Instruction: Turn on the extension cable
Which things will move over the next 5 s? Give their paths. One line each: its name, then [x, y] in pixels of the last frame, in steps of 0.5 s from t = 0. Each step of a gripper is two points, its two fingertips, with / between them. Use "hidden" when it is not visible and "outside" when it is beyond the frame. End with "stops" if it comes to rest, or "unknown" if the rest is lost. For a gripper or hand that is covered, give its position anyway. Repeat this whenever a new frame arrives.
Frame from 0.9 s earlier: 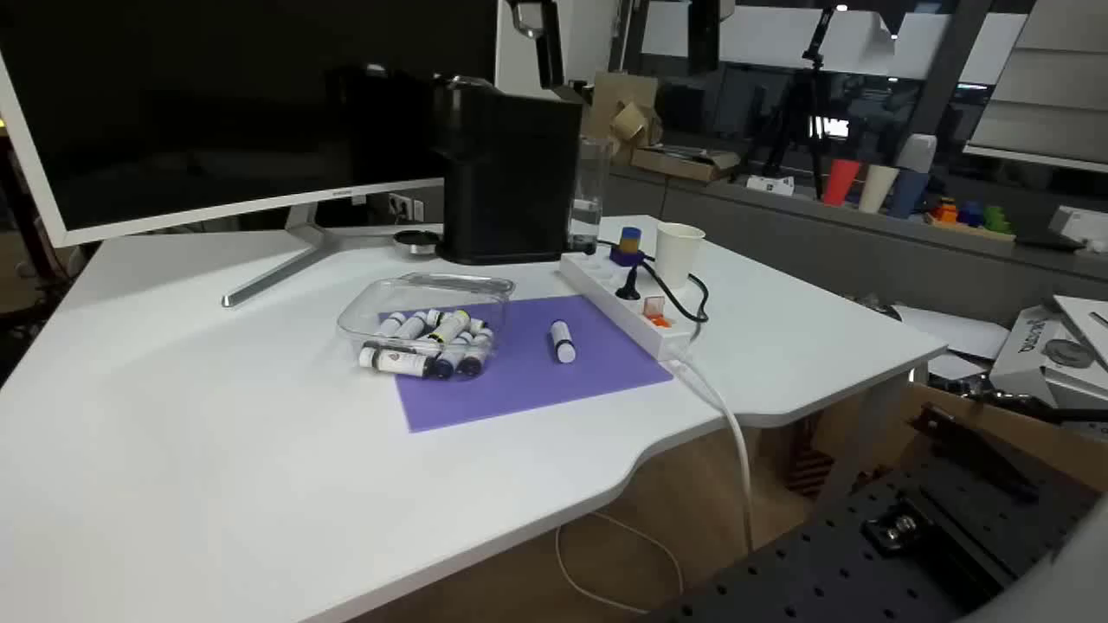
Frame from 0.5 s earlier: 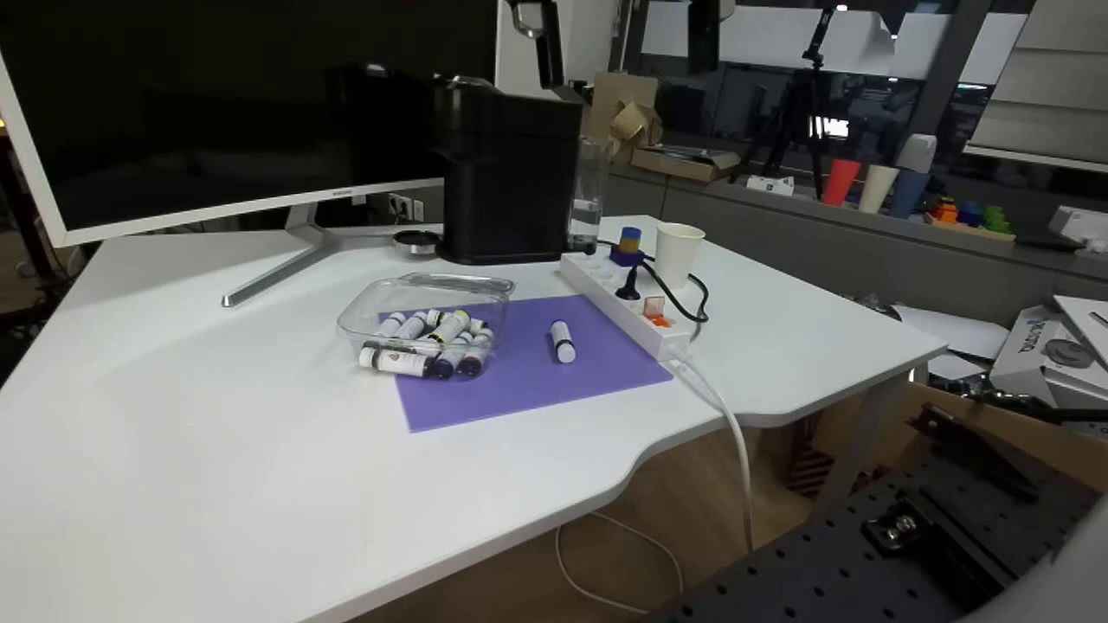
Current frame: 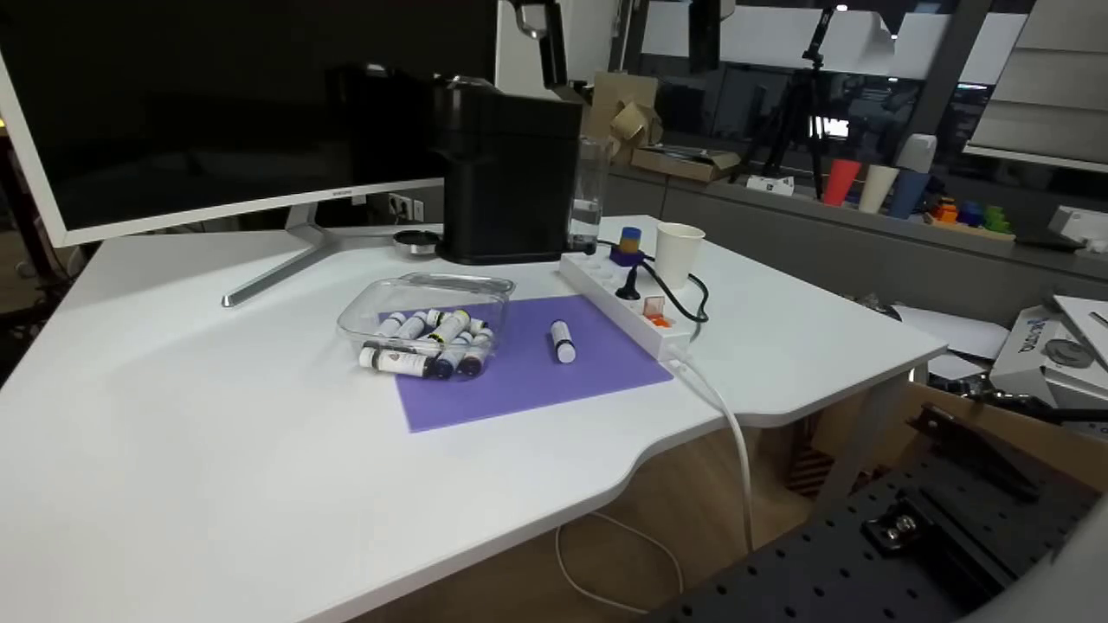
gripper: [695, 70]/[563, 82] [752, 54]/[652, 76] [767, 111]/[695, 120] [767, 165]/[717, 174] [764, 176]/[715, 185] [744, 235]/[718, 242] [720, 275]/[718, 275] [702, 292]/[701, 292] [655, 302]/[654, 302] [644, 305]/[644, 305] [658, 306]/[657, 306]

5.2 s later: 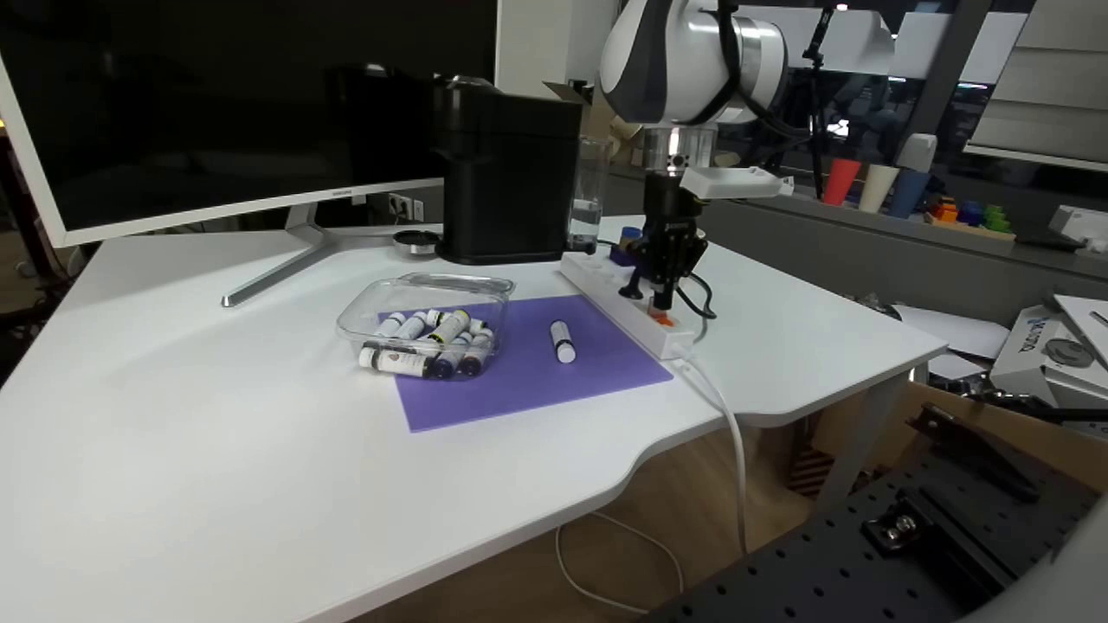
gripper: [662, 306]/[661, 306] [674, 307]/[674, 308] [680, 320]/[680, 320] [675, 321]/[674, 321] [666, 319]/[665, 319] [665, 320]/[665, 320] [666, 320]/[666, 321] [675, 320]/[674, 320] [672, 319]/[671, 319] [666, 292]/[651, 296] [693, 208]/[649, 221]

